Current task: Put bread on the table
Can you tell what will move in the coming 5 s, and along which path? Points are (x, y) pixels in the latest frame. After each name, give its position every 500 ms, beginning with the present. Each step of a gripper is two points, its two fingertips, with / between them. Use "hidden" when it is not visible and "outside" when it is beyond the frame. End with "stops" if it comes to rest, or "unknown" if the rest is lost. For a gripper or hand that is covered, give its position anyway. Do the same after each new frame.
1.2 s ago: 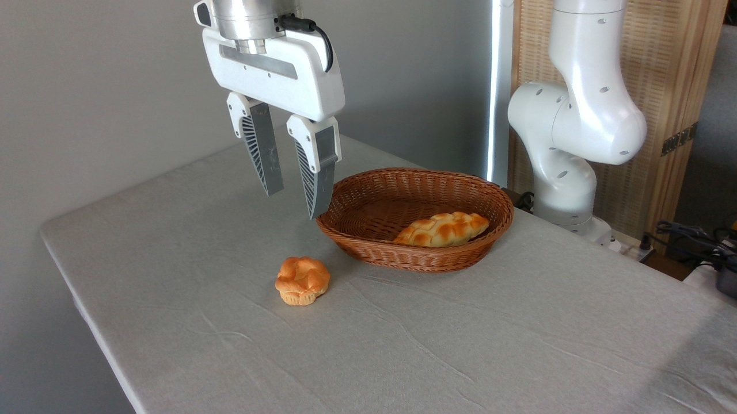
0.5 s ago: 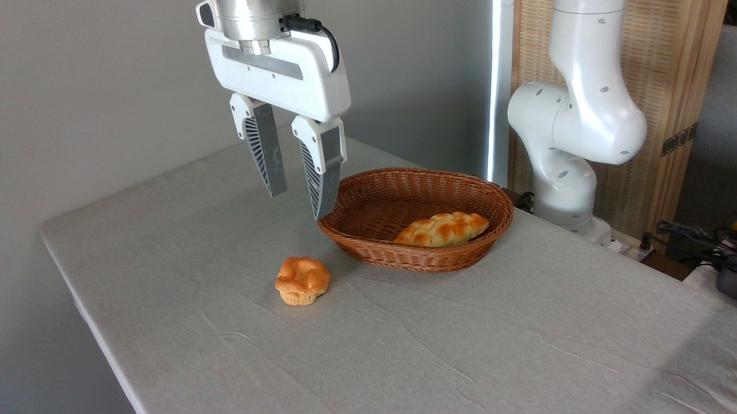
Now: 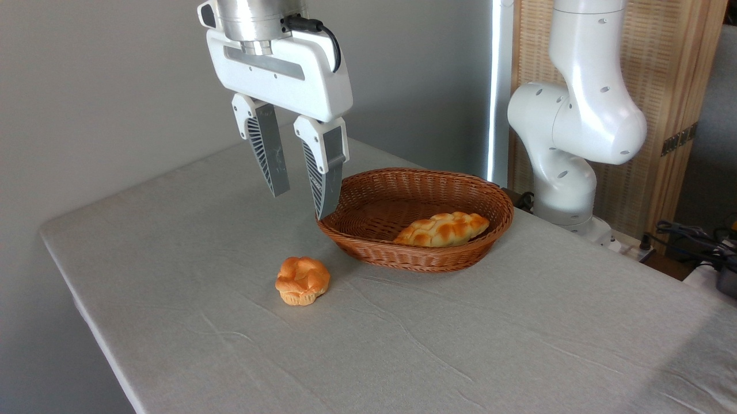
long braided bread loaf: (442, 231) (442, 231) (442, 231) (442, 231) (442, 231) (442, 231) (442, 233) (442, 233) (418, 224) (388, 212) (358, 200)
robot gripper: (281, 194)/(324, 219) (286, 192)/(329, 215) (302, 189)/(344, 211) (362, 182)/(394, 205) (402, 188)/(424, 207) (418, 202)/(435, 221) (426, 220)/(439, 236) (428, 225)/(439, 238) (407, 213)/(416, 224) (381, 198)/(388, 206) (355, 183)/(360, 189)

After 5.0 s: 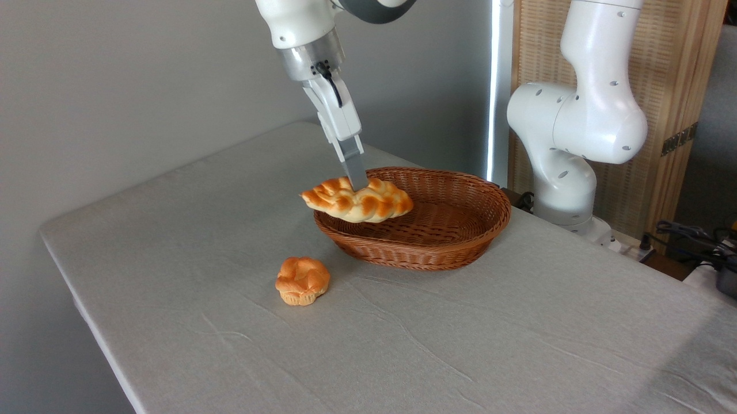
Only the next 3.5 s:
long braided bread loaf: (358, 200) (328, 214) (294, 282) (283, 311) (280, 323) (278, 335) stops
robot gripper: (355, 183)/(360, 189) (328, 195)/(335, 201) (295, 258)/(305, 266) (283, 281)/(295, 290) (276, 248)/(302, 265) (270, 215)/(309, 239) (275, 188)/(322, 214) (274, 186)/(321, 212)

